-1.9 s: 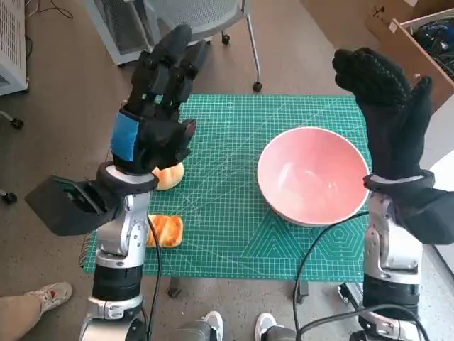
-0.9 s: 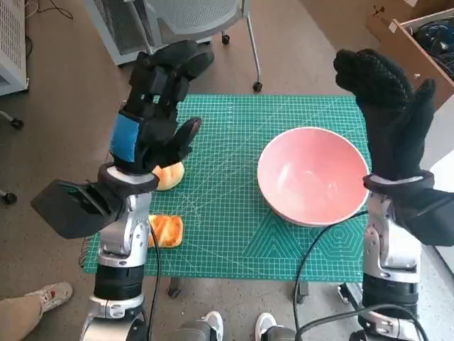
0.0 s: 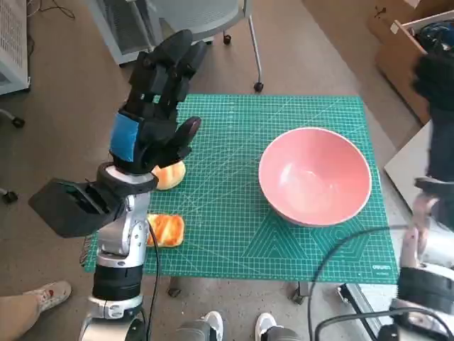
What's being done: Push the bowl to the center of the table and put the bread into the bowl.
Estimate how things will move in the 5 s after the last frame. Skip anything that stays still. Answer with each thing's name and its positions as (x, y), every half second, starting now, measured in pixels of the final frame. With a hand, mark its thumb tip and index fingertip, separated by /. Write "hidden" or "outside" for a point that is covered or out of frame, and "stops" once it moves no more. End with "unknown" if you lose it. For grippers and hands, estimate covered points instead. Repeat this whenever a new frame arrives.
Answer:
pink bowl: (314, 177) (299, 175) (285, 174) (271, 172) (252, 171) stops
left robot hand: (198, 119)/(189, 33) (188, 121)/(178, 36) (178, 122)/(167, 39) (168, 124)/(155, 42) (155, 129)/(134, 50) (147, 135)/(128, 57) (140, 141)/(121, 63) (133, 148)/(115, 70) (137, 190)/(138, 119) (141, 232)/(162, 169) (146, 253)/(174, 195)
right robot hand: (453, 85)/(436, 54) (425, 96)/(402, 72) (397, 107)/(368, 91) (368, 118)/(334, 109) (341, 104)/(306, 99) (368, 97)/(324, 82) (395, 90)/(342, 65) (421, 82)/(360, 48) (425, 82)/(363, 48) (428, 81)/(366, 47) (430, 80)/(368, 47)

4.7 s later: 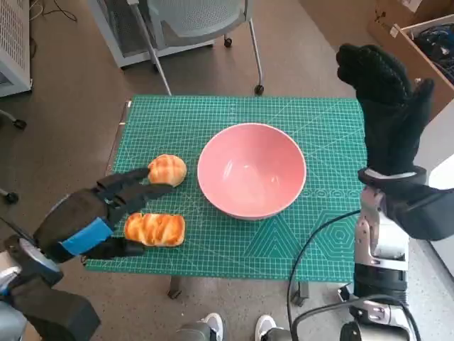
long ridged bread: (152, 231) (152, 231) (152, 231) (149, 233) (139, 221) (142, 180) (171, 151) (226, 145) (239, 148) (236, 155) (236, 165)
left robot hand: (143, 249)/(171, 188) (148, 255)/(177, 200) (154, 260)/(182, 212) (155, 258)/(183, 223) (148, 240)/(170, 218) (151, 204)/(170, 186) (178, 179)/(199, 163) (229, 170)/(251, 157) (240, 171)/(264, 157) (234, 171)/(273, 137) (216, 162)/(258, 106)
right robot hand: (429, 80)/(367, 47) (431, 80)/(368, 47) (432, 80)/(369, 47) (432, 80)/(369, 47) (430, 85)/(366, 51) (428, 89)/(366, 54) (428, 93)/(367, 57) (425, 100)/(363, 64) (430, 101)/(367, 65) stops

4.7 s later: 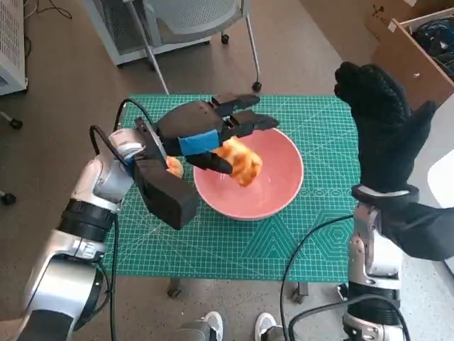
long ridged bread: (234, 159) (237, 168) (240, 177) stops
round bread bun: (165, 173) (165, 173) (165, 173) (165, 173) (165, 173) (165, 173) (165, 173) (165, 173) (158, 158) (166, 118) (193, 115)
left robot hand: (231, 170)/(277, 124) (207, 156)/(244, 95) (182, 145)/(209, 70) (160, 161)/(182, 91) (155, 176)/(175, 113) (161, 188)/(184, 134) (168, 192)/(191, 145) (171, 190)/(192, 163) (166, 176)/(184, 154) (177, 139)/(193, 114) (202, 138)/(222, 110)
right robot hand: (433, 103)/(369, 67) (429, 103)/(367, 68) (427, 102)/(366, 68) (428, 98)/(367, 65) (431, 94)/(368, 62) (436, 92)/(371, 59) (443, 90)/(375, 57) (447, 91)/(377, 57) (445, 94)/(377, 60) (441, 94)/(374, 61) (440, 96)/(373, 63)

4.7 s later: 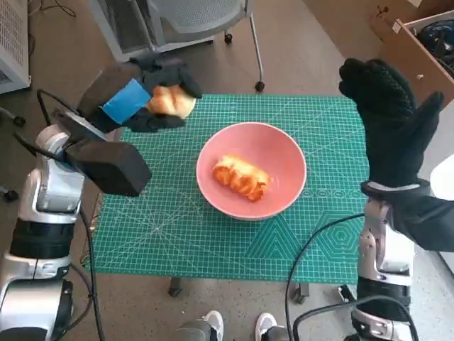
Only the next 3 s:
round bread bun: (171, 100) (208, 125) (245, 150) (258, 157) (264, 161) (259, 160) (258, 159)
left robot hand: (184, 123)/(199, 95) (215, 149)/(238, 120) (245, 175)/(276, 144) (251, 175)/(277, 123) (236, 158)/(252, 86) (192, 116)/(188, 25) (171, 96)/(160, 0)
right robot hand: (439, 94)/(373, 62) (440, 98)/(373, 65) (441, 102)/(373, 67) (443, 103)/(375, 67) (446, 102)/(376, 65) (449, 98)/(376, 60) (452, 89)/(377, 49)

